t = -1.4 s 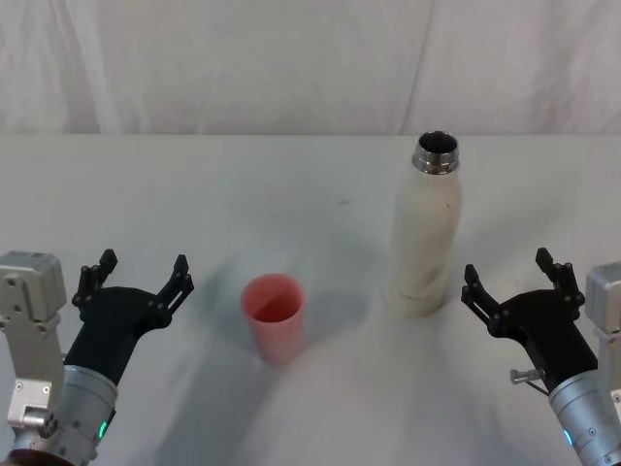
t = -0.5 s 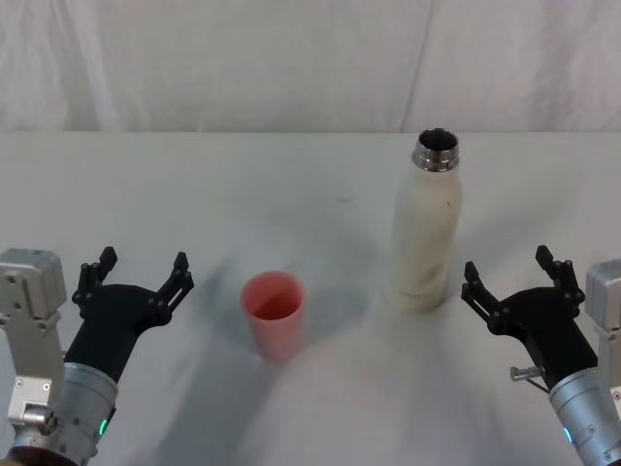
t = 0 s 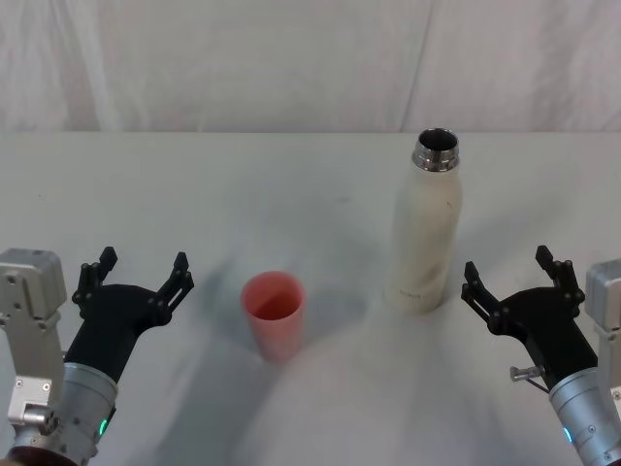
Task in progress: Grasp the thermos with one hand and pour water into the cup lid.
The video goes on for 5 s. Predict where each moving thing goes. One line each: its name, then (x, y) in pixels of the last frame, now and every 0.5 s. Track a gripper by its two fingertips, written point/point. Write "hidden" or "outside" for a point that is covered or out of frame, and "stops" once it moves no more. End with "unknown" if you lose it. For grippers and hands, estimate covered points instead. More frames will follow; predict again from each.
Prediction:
robot's right gripper: (468, 261)/(536, 247) (468, 261)/(536, 247) (468, 261)/(536, 247) (468, 261)/(536, 247) (456, 266)/(525, 250) (420, 256)/(483, 238) (413, 241)/(474, 224) (403, 235)/(463, 216) (394, 227)/(453, 209) (391, 221)/(449, 203) (387, 218)/(442, 201)

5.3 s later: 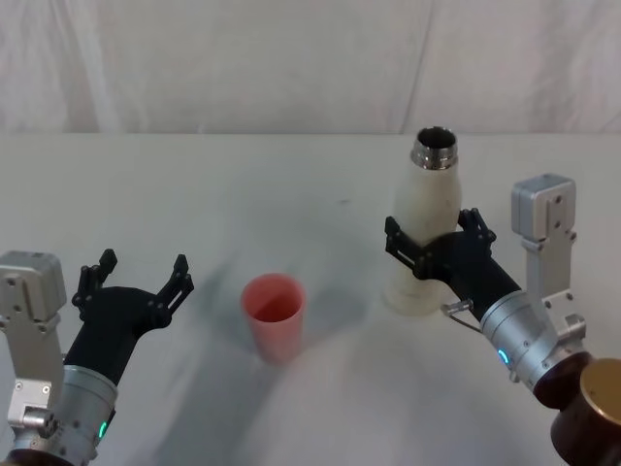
cream thermos bottle: (424, 225) (430, 200) (432, 189) (433, 189) (428, 193) (421, 197) (409, 197) (395, 205) (383, 219) (379, 226) (380, 230)
robot's right gripper: (388, 212)/(444, 196) (391, 184)/(450, 165) (392, 184)/(451, 165) (392, 184)/(451, 166) (392, 184)/(451, 166) (377, 196)/(436, 163) (366, 205)/(419, 158) (351, 226)/(397, 173) (343, 244)/(380, 188) (342, 253)/(369, 198) (343, 257)/(362, 203)

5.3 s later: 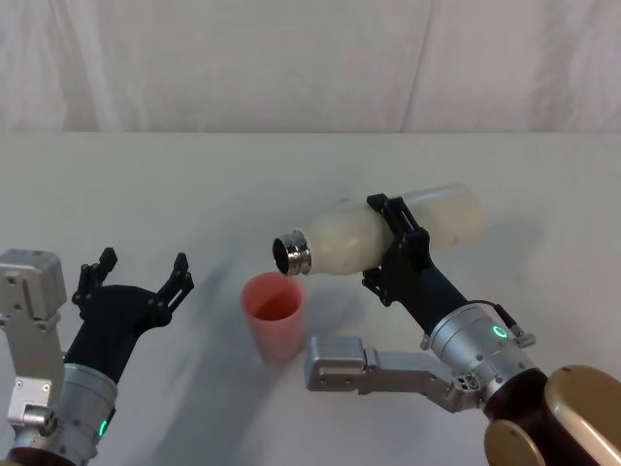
cream thermos bottle: (381, 233) (387, 233) (391, 230) (392, 226) (392, 224) (391, 224) (389, 218) (393, 217) (410, 215) (430, 215) (438, 225)
robot's right gripper: (345, 259)/(360, 206) (352, 258)/(363, 207) (357, 254)/(366, 204) (358, 253)/(367, 202) (358, 253)/(367, 202) (355, 251)/(369, 199) (352, 244)/(377, 189) (354, 238)/(386, 183) (370, 231)/(418, 178) (386, 222)/(447, 181) (396, 223)/(456, 194)

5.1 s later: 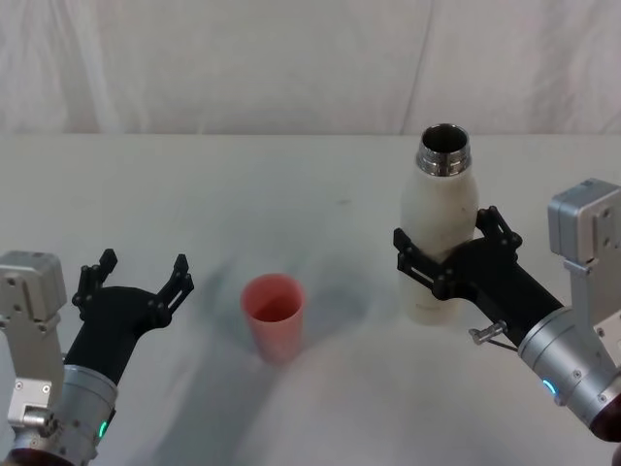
cream thermos bottle: (439, 227) (441, 237) (425, 228) (397, 214) (381, 204) (374, 202) (377, 208) stops
robot's right gripper: (395, 227)/(455, 199) (398, 236)/(457, 211) (384, 225)/(441, 202) (354, 212)/(411, 187) (342, 199)/(397, 175) (335, 196)/(390, 173) (340, 201)/(393, 179) (340, 205)/(393, 184) stops

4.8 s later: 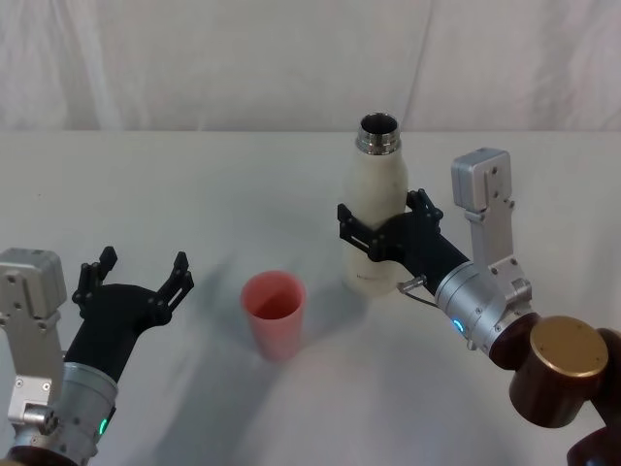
robot's right gripper: (338, 205)/(390, 184) (340, 205)/(392, 184) (341, 205)/(395, 184) (347, 208)/(402, 187) (356, 213)/(411, 192) (364, 218)/(420, 197) (377, 227)/(435, 205) (407, 236)/(467, 215) (431, 256)/(495, 232) (440, 262)/(506, 241) (448, 265)/(515, 248)

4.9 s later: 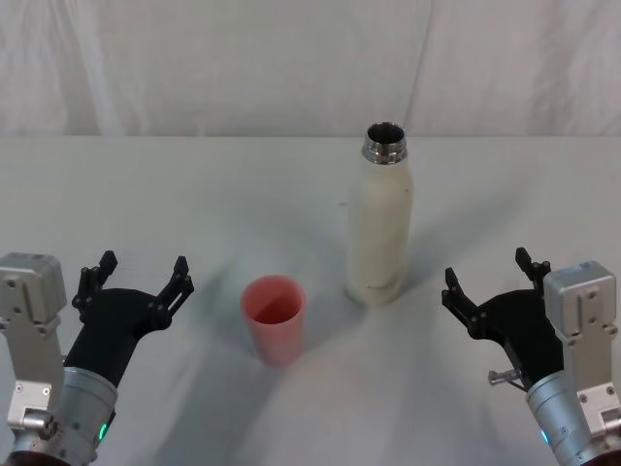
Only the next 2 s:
robot's right gripper: (447, 264)/(514, 246) (450, 273)/(517, 256) stops

